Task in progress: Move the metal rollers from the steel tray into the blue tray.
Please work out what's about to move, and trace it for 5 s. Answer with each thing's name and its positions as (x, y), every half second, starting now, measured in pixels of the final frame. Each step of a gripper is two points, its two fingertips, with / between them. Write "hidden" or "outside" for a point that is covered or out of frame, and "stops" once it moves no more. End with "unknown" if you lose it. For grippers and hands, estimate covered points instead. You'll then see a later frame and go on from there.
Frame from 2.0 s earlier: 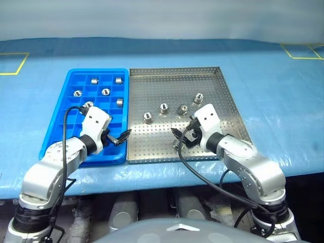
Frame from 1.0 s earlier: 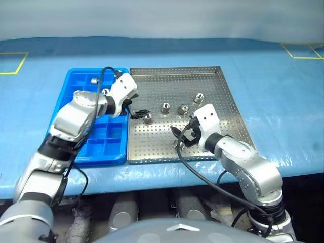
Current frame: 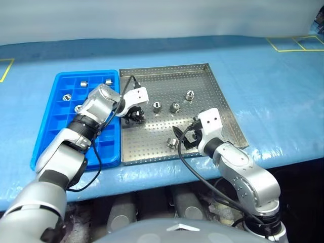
metal roller: (139, 115) (86, 98) hidden hidden (71, 115) (58, 123) (55, 124) (61, 121) hidden (79, 111) hidden
metal roller: (157, 107) hidden hidden hidden (165, 107) (155, 106) (151, 107) (114, 82) (95, 103) (92, 121) (93, 128)
metal roller: (172, 143) (178, 146) hidden hidden (177, 145) (171, 142) (169, 141) (172, 143) hidden hidden (180, 146)
metal roller: (175, 107) (184, 109) (189, 110) (188, 110) hidden (173, 107) (170, 106) hidden hidden (189, 110) (189, 110)
metal roller: (190, 95) (200, 98) (205, 100) (203, 99) (198, 98) (187, 95) (184, 94) (190, 95) (197, 97) (203, 99) (205, 99)
metal roller: (202, 114) (211, 118) (216, 120) (214, 119) (210, 118) hidden hidden (201, 114) (208, 117) (214, 119) (215, 120)
left gripper: (141, 110)/(144, 120) (84, 96)/(94, 98) (70, 92)/(86, 94) (80, 81)/(104, 85) (141, 77)/(161, 84) (156, 100)/(170, 108) (151, 102)/(156, 108) (108, 79)/(124, 82) (89, 97)/(106, 99) (82, 110)/(103, 113) (98, 107)/(122, 112)
right gripper: (173, 126)/(194, 118) (138, 121)/(156, 107) (127, 124)/(145, 107) (133, 122)/(151, 107) (148, 115)/(169, 105) (166, 115)/(188, 108) (166, 113)/(188, 107) (147, 114)/(169, 104) (137, 119)/(157, 106) (134, 123)/(153, 110) (147, 121)/(167, 109)

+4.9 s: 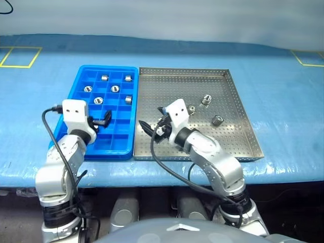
metal roller: hidden (69, 116) (62, 120) (60, 121) (61, 121) (66, 118) (59, 122) (47, 131) (43, 135) (38, 139) hidden
metal roller: (93, 128) hidden (77, 137) (75, 138) (76, 138) (81, 135) (75, 139) (64, 147) (61, 150) (57, 154) (74, 142)
metal roller: (181, 147) (178, 143) (173, 142) (175, 140) (186, 147) (189, 148) (185, 147) (178, 146) (177, 148) (167, 117) (111, 107)
metal roller: (190, 110) (182, 108) (176, 107) (174, 107) (175, 107) (179, 108) (173, 107) (164, 107) (161, 109) hidden (186, 112)
metal roller: (207, 100) (197, 97) (190, 95) (188, 95) (189, 95) (193, 96) (187, 95) (177, 93) (175, 95) (170, 94) (188, 98)
metal roller: (217, 120) (208, 116) (202, 114) (200, 114) (201, 114) (205, 115) (200, 113) (190, 111) (188, 113) (184, 112) (200, 117)
left gripper: (84, 107)/(110, 110) (151, 105)/(167, 120) (167, 128)/(175, 147) (171, 138)/(175, 144) (158, 139)/(161, 143) (169, 129)/(173, 147) (180, 127)/(179, 149) (182, 131)/(173, 151) (182, 143)/(170, 156) (170, 112)/(166, 124) (109, 103)/(115, 109)
right gripper: (139, 120)/(157, 108) (182, 123)/(204, 115) (183, 135)/(204, 123) (183, 133)/(204, 123) (177, 130)/(197, 118) (182, 129)/(203, 119) (195, 129)/(219, 120) (197, 129)/(221, 122) (198, 129)/(223, 123) (188, 124)/(212, 117) (154, 123)/(174, 110)

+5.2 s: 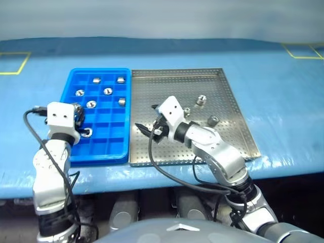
metal roller: hidden (87, 108) (84, 110) (80, 111) (76, 113) (74, 115) (79, 111) (92, 105) (97, 103) (101, 102) (105, 101)
metal roller: (87, 133) (98, 126) (95, 128) (92, 129) (88, 131) (86, 132) (91, 130) (102, 124) (106, 122) (110, 121) (113, 120)
metal roller: (76, 108) (60, 137) (65, 138) (68, 141) (69, 144) (67, 145) (68, 144) (85, 133) (87, 132) (91, 130) (94, 128)
metal roller: (186, 112) (196, 114) (194, 114) (191, 113) (189, 112) (182, 110) (154, 100) (132, 100) (129, 101) (128, 103) (128, 104)
metal roller: (201, 100) (213, 104) hidden hidden hidden (202, 100) (208, 102) (220, 107) (225, 109) (230, 111) (235, 113)
metal roller: (213, 121) (223, 126) (222, 125) (219, 123) (216, 122) (213, 121) (219, 124) (230, 129) (235, 132) (239, 135) (244, 138)
left gripper: (72, 106)/(83, 109) (55, 135)/(66, 136) (86, 129)/(100, 135) (121, 124)/(138, 134) (150, 124)/(168, 140) (146, 126)/(165, 142) (110, 121)/(133, 130) (85, 130)/(113, 134) (82, 132)/(111, 134) (83, 131)/(112, 133) (84, 130)/(113, 132)
right gripper: (135, 124)/(151, 106) (117, 141)/(130, 119) (137, 130)/(153, 114) (162, 116)/(181, 109) (181, 108)/(196, 108) (176, 109)/(188, 108) (150, 101)/(160, 96) (128, 103)/(136, 97) (125, 104)/(134, 97) (124, 105)/(133, 98) (123, 106)/(133, 99)

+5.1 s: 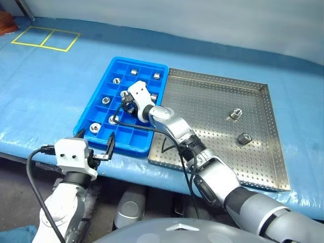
metal roller: (106, 100) (102, 102) (96, 104) (86, 108) (77, 113) (80, 112) (90, 107) (91, 106) (91, 107) (83, 111) (69, 118)
metal roller: (114, 119) (110, 121) (105, 123) (97, 127) (88, 131) (91, 130) (100, 126) (100, 126) (100, 126) (93, 129) (81, 136)
metal roller: (95, 128) (91, 130) (87, 132) (78, 138) (69, 144) (72, 142) (81, 136) (82, 135) (82, 135) hidden (62, 149)
metal roller: (128, 105) (126, 108) (124, 110) (116, 114) (108, 117) (111, 116) (120, 112) (120, 113) (120, 113) (113, 115) (101, 118)
metal roller: (236, 114) (232, 112) (226, 109) (214, 105) (202, 101) (163, 96) (126, 108) (126, 123) (127, 128) (130, 129) hidden
metal roller: (245, 139) (241, 136) (235, 133) hidden hidden hidden (228, 130) (230, 131) (230, 133) (223, 128) (211, 119)
left gripper: (84, 130)/(113, 132) (91, 127)/(118, 131) (101, 123)/(126, 130) (114, 124)/(137, 133) (127, 125)/(148, 137) (110, 128)/(134, 136) (92, 134)/(118, 139) (95, 131)/(121, 136) (100, 127)/(125, 134) (115, 120)/(139, 130) (139, 116)/(158, 130)
right gripper: (123, 106)/(133, 99) (127, 100)/(141, 91) (154, 89)/(172, 81) (170, 93)/(184, 88) (185, 98)/(197, 95) (159, 99)/(169, 94) (123, 113)/(131, 105) (123, 127)/(131, 119) (125, 128)/(137, 118) (154, 120)/(171, 111) (202, 111)/(221, 111)

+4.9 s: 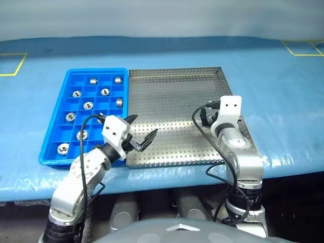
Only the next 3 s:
metal roller: (70, 117) (66, 120) (67, 119) (73, 117) (93, 106) stops
metal roller: (82, 135) (78, 138) (79, 137) (84, 134) (102, 125) stops
metal roller: (63, 149) (59, 152) (60, 151) (65, 148) (83, 135) stops
metal roller: (102, 118) (98, 120) (98, 121) (103, 119) (122, 113) stops
metal roller: (212, 119) (206, 119) (198, 115) (176, 112) (115, 119) (114, 134) (117, 138)
left gripper: (137, 115)/(157, 129) (144, 118)/(163, 134) (142, 124)/(160, 139) (126, 127)/(147, 139) (88, 138)/(115, 142) (92, 134)/(118, 139) (103, 123)/(128, 132)
right gripper: (202, 110)/(223, 109) (199, 116)/(214, 115) (191, 115)/(205, 113) (172, 114)/(182, 110) (112, 124)/(120, 115) (114, 135)/(124, 125) (130, 122)/(144, 110)

